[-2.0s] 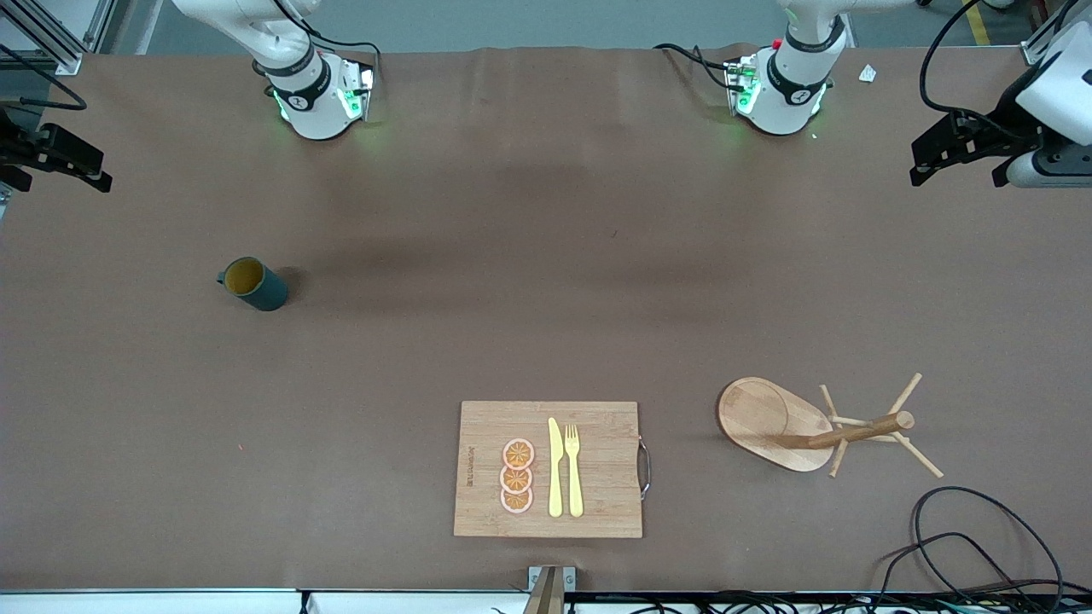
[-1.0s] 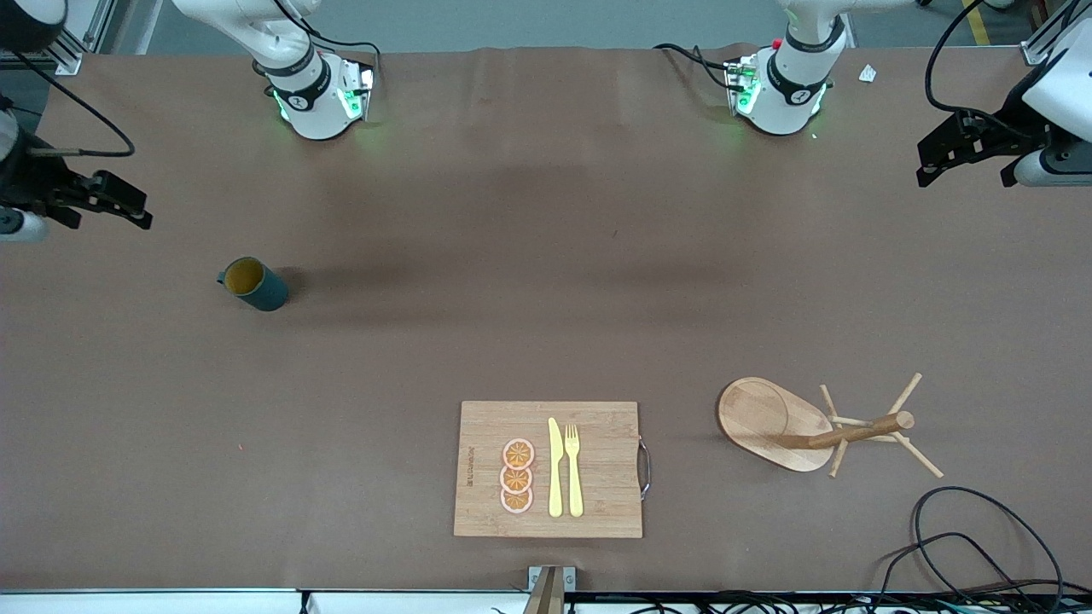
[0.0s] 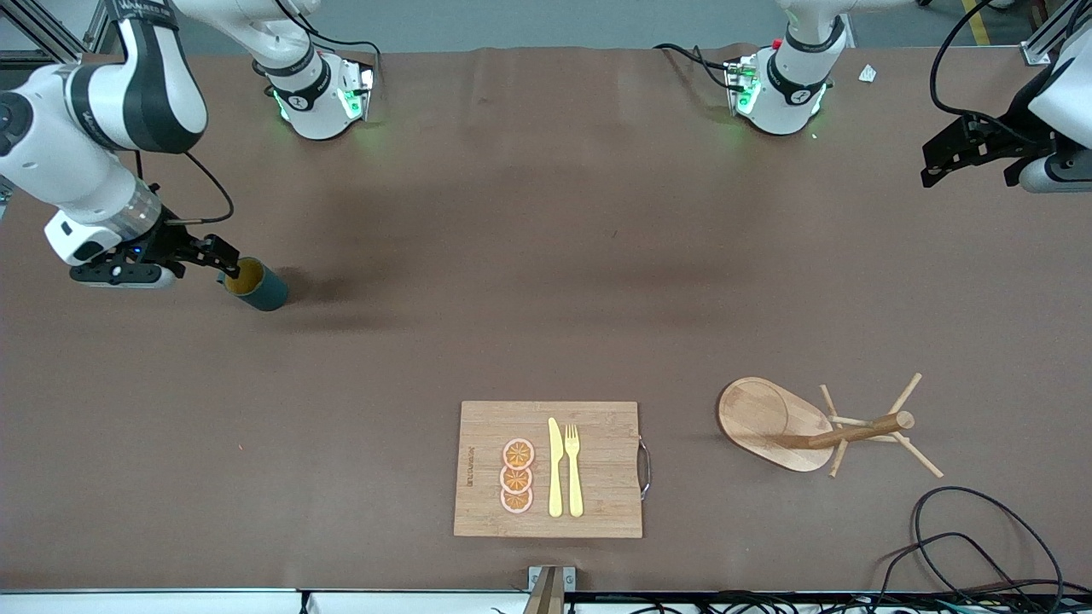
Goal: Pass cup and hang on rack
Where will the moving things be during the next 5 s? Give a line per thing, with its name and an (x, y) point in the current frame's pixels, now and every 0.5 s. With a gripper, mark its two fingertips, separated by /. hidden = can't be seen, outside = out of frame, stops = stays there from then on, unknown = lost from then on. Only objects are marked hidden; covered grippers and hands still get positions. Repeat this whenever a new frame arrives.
dark teal cup with yellow interior: (254, 283) (254, 283) (254, 283) (254, 283) (254, 283) (254, 283) (255, 283) (258, 283) (310, 275) (363, 267) (421, 262)
robot's right gripper: (181, 272)/(232, 273) (207, 275)/(254, 277) (228, 284)/(272, 287) (233, 281)/(276, 284) (244, 276)/(287, 279) (253, 278)/(284, 280) (263, 280)/(277, 281) (269, 281)/(271, 281) (269, 283)/(271, 283) (305, 285)/(307, 286) (450, 259)/(452, 261)

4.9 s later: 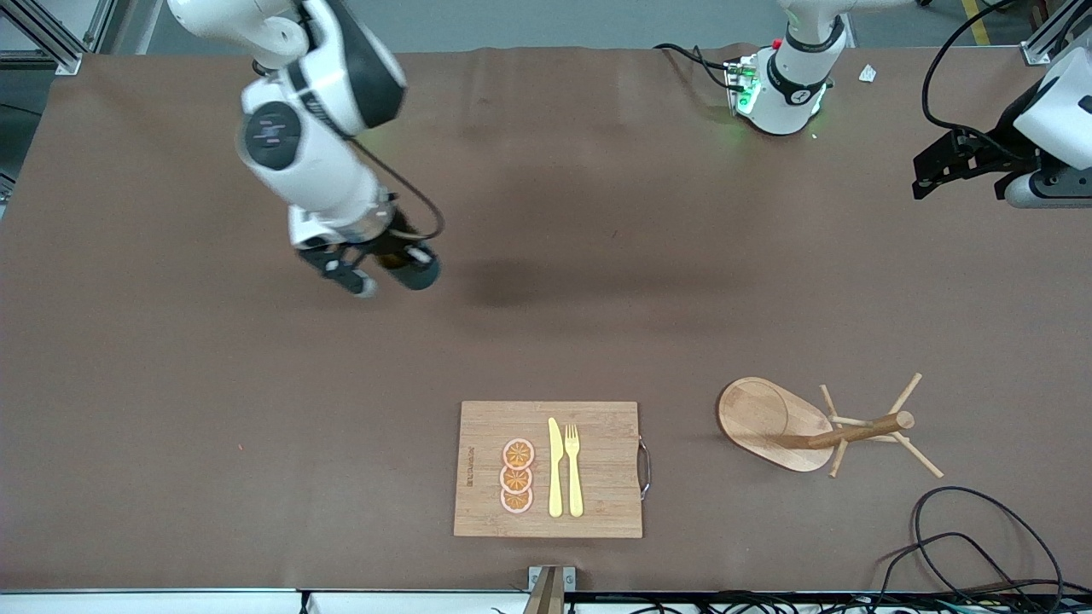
dark teal cup with yellow interior: (406, 261) (493, 269) (548, 280) (550, 297) stops
robot's left gripper: (918, 193)/(994, 193) (916, 193)/(992, 193) (916, 193)/(991, 193) (917, 193)/(992, 193) (869, 198)/(943, 198) (851, 208)/(924, 205) (834, 207)/(906, 201) (748, 218)/(816, 207) (638, 234)/(699, 215) (548, 254)/(597, 230) (523, 267)/(561, 243)
robot's right gripper: (423, 263)/(425, 264) (527, 269)/(528, 271) (562, 285)/(563, 286) (555, 310)/(556, 311) (567, 307)/(568, 308) (569, 298)/(583, 313) (543, 279)/(581, 309) (426, 297)/(476, 324) (238, 274)/(302, 284) (74, 230)/(144, 236) (57, 217)/(124, 223)

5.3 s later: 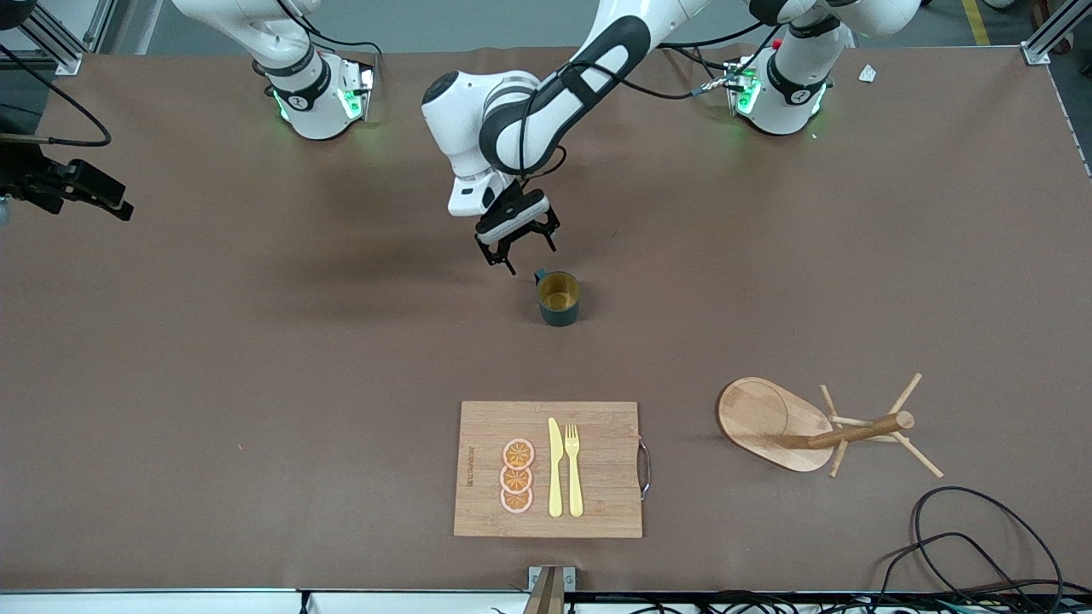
dark teal cup with yellow interior: (558, 297) (558, 297) (558, 297) (556, 299) (555, 302) (582, 307) (628, 303) (695, 298) (743, 327) (769, 365) (794, 402)
robot's left gripper: (514, 270)/(551, 248) (509, 272)/(543, 253) (519, 280)/(549, 262) (532, 286)/(553, 272) (538, 284)/(546, 278) (557, 299)/(566, 293) (607, 283)/(617, 274) (691, 276)/(696, 265) (790, 324)/(790, 310) (828, 379)/(824, 364) (824, 398)/(821, 384)
robot's right gripper: (62, 208)/(127, 214) (64, 207)/(126, 214) (69, 206)/(132, 211) (83, 207)/(147, 210) (95, 204)/(160, 206) (96, 202)/(160, 203) (99, 198)/(164, 198) stops

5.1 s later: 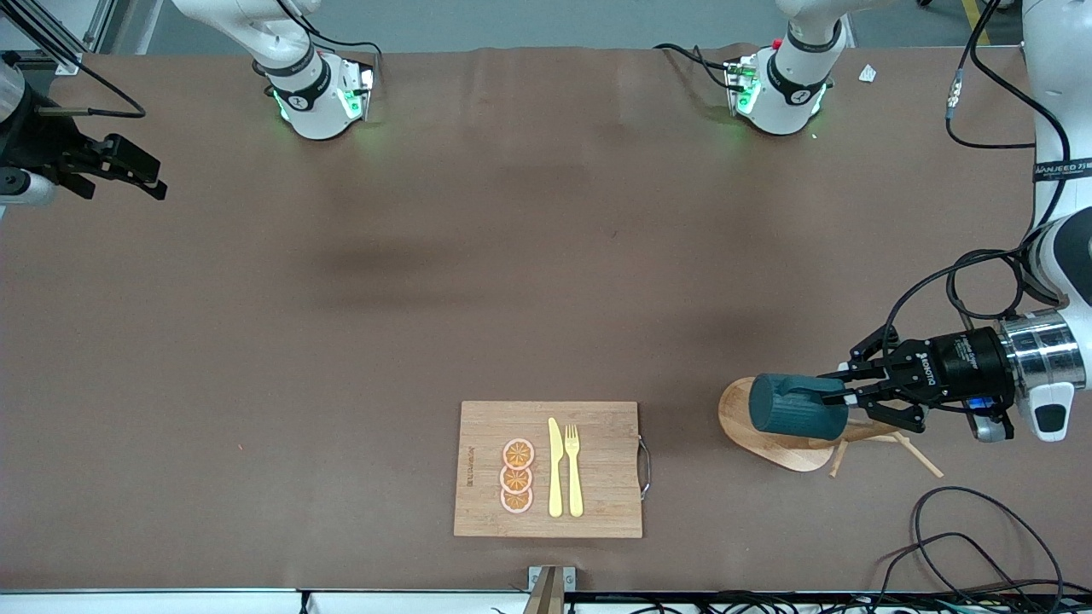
dark teal cup with yellow interior: (797, 406) (795, 413) (804, 416) (814, 412) (820, 412) (828, 414) (836, 416) (839, 416) (838, 416) (832, 418) (829, 421)
robot's left gripper: (823, 399)/(820, 385) (818, 407)/(816, 393) (828, 411)/(825, 397) (844, 406)/(841, 393) (850, 406)/(846, 394) (855, 407)/(851, 394) (864, 408)/(860, 396) (870, 407)/(865, 395) (867, 407)/(863, 395) (869, 412)/(862, 389) (877, 419)/(863, 381)

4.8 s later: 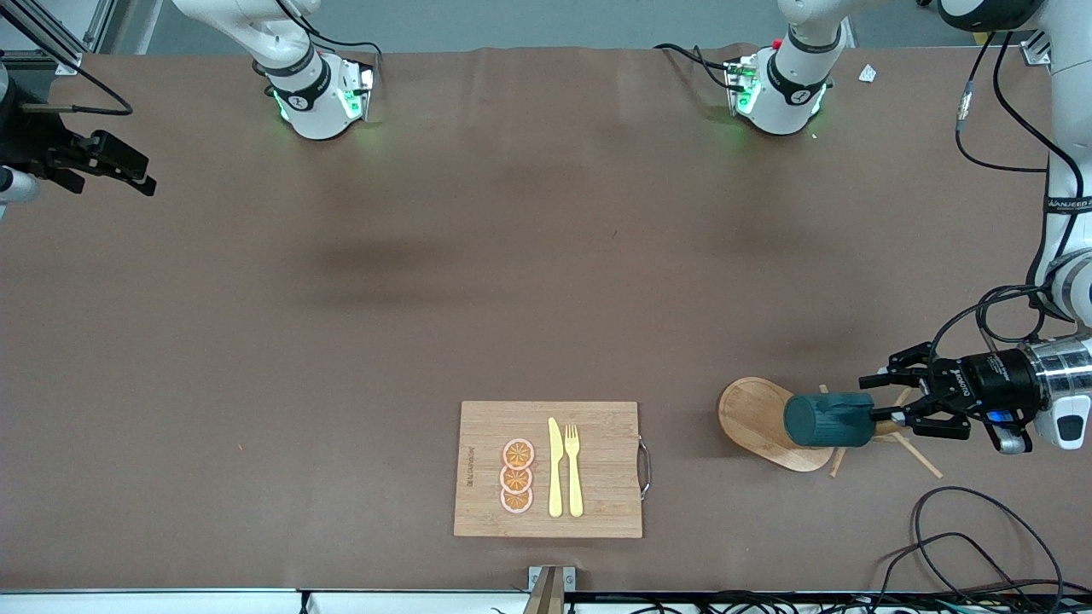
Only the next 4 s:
robot's left gripper: (872, 416)/(862, 386) (871, 402)/(862, 353) (822, 328)/(861, 300) (876, 268)/(946, 258) (910, 222)/(990, 216) (916, 201)/(990, 195) stops

